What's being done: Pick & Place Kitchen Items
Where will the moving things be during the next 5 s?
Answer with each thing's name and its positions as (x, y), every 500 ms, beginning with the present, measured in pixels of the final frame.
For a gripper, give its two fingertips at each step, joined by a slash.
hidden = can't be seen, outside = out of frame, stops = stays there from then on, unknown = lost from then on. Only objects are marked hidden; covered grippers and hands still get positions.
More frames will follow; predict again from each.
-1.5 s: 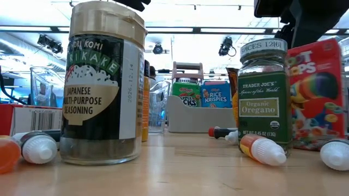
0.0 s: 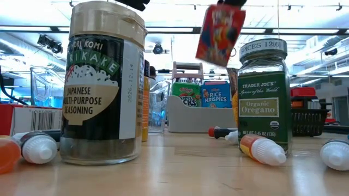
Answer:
red Froot Loops cereal box: (221, 35) (221, 70) (221, 105) (224, 106) stops
robot's left gripper: (145, 9)/(149, 2) (145, 9)/(149, 2) (145, 9)/(149, 2) (144, 9)/(149, 2) (143, 10)/(147, 1) (87, 38)/(96, 34) (38, 32)/(51, 29) (22, 64)/(33, 51) outside outside outside
robot's right gripper: (222, 13)/(222, 13) (218, 66)/(218, 66) (218, 84)/(217, 85) (220, 87)/(217, 88) (221, 76)/(218, 75) (216, 46)/(213, 50) (220, 30)/(213, 36) (217, 28)/(211, 34) (211, 23)/(205, 29) (200, 15)/(196, 21) (197, 12)/(193, 19)

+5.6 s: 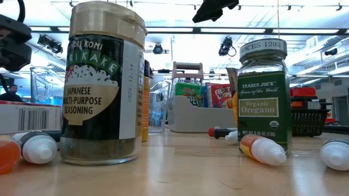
red Froot Loops cereal box: (23, 118) (31, 111) (38, 47) (124, 1) (183, 23) (196, 70) (192, 93) (192, 98) (193, 103) stops
robot's left gripper: outside outside (25, 24)/(25, 24) outside (173, 14)/(173, 14) (189, 49)/(189, 49) (185, 74)/(185, 74) (185, 79)/(186, 80) (190, 65)/(194, 68) (178, 32)/(181, 32) (142, 2)/outside
robot's right gripper: (199, 14)/(195, 20) (199, 14)/(195, 20) (198, 14)/(193, 20) (215, 14)/(211, 20) (236, 17)/(233, 24) (236, 25)/(232, 31) (236, 28)/(232, 32) stops

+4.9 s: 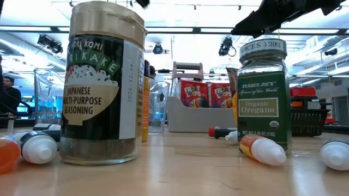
furikake seasoning jar: (104, 84) (104, 84) (104, 84) (104, 84) (104, 84) (104, 85) (107, 86) (133, 82) (189, 62) (166, 44) (112, 55)
robot's left gripper: (146, 9)/(148, 6) (146, 8)/outside outside (165, 10)/outside (147, 26)/outside (139, 44)/outside (137, 60)/(109, 29) (149, 63)/(149, 32) (191, 48)/(204, 32) (165, 27)/(179, 18) (113, 36)/(126, 37)

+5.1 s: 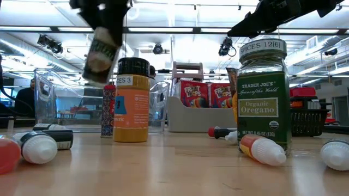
furikake seasoning jar: (101, 57) (88, 74) (75, 91) (67, 101) stops
robot's left gripper: (106, 43)/(119, 46) (83, 79)/(95, 87) (76, 82)/(88, 94) (67, 65)/(76, 79) (94, 25)/(107, 24) outside (128, 8)/outside (130, 5)/outside outside outside outside
robot's right gripper: (232, 31)/(228, 34) (232, 31)/(227, 34) (231, 29)/(227, 33) (231, 29)/(227, 33) (230, 27)/(227, 32) (229, 33)/(225, 36) (207, 6)/(204, 10) (193, 9)/(184, 21) (140, 34)/(136, 49) (130, 53)/(128, 66) (128, 40)/(125, 56)

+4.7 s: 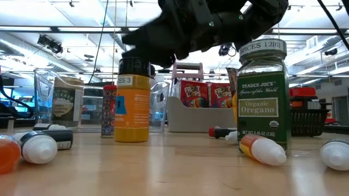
orange turmeric jar with black lid: (133, 100) (133, 100) (133, 100) (125, 35) (137, 73) (140, 107) stops
robot's left gripper: outside outside outside outside outside outside outside outside (132, 20)/outside (135, 15)/outside (135, 15)/outside
robot's right gripper: (125, 38)/(124, 54) (128, 58)/(127, 70) (128, 59)/(126, 69) outside/(124, 15) (131, 52)/(139, 58) (136, 85)/(144, 87) (134, 79)/(143, 82) (146, 39)/(150, 42) (216, 16)/(201, 30) (266, 18)/(232, 33) (279, 29)/(236, 47)

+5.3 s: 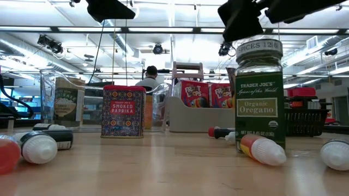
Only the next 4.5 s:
green-labelled oregano jar: (260, 97) (260, 97) (258, 97) (243, 96) (197, 86) (152, 77) (156, 96) (149, 105) (143, 106) (143, 106)
robot's left gripper: (135, 15)/outside (135, 15)/outside (135, 15)/outside (135, 15)/outside (135, 14)/outside (138, 9)/outside (139, 7)/outside (140, 4)/outside (139, 6)/outside (137, 12)/outside
robot's right gripper: (266, 20)/(225, 38) (265, 26)/(226, 44) (264, 64)/(230, 74) (246, 54)/(222, 67) (159, 2)/(161, 11) (149, 53)/(155, 58) (149, 74)/(155, 77) (146, 78)/(152, 80) (141, 60)/(147, 65) (144, 32)/(142, 45)

